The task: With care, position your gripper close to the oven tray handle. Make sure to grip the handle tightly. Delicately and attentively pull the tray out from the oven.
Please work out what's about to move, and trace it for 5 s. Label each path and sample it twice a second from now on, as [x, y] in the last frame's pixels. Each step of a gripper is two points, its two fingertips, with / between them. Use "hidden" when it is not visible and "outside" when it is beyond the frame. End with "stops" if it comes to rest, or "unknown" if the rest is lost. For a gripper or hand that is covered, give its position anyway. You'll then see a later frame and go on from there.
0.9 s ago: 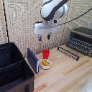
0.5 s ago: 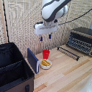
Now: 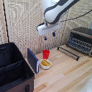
gripper: [54, 36]/[46, 39] [58, 35]/[51, 39] [62, 35]/[56, 40] [66, 37]/[60, 42] [69, 38]/[63, 44] [70, 39]/[65, 45] [73, 40]/[69, 45] [76, 40]/[71, 46] [79, 40]/[75, 46] [82, 41]/[77, 47] [82, 42]/[78, 46]

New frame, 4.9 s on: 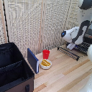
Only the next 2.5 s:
dark metal oven tray: [86, 41] [86, 41] [85, 42] [83, 43] [80, 44] [79, 44]
gripper: [82, 42]/[78, 46] [81, 42]/[81, 43] [80, 43]/[80, 43] [76, 44]/[76, 44] [72, 45]/[71, 46] [71, 44]/[70, 47]

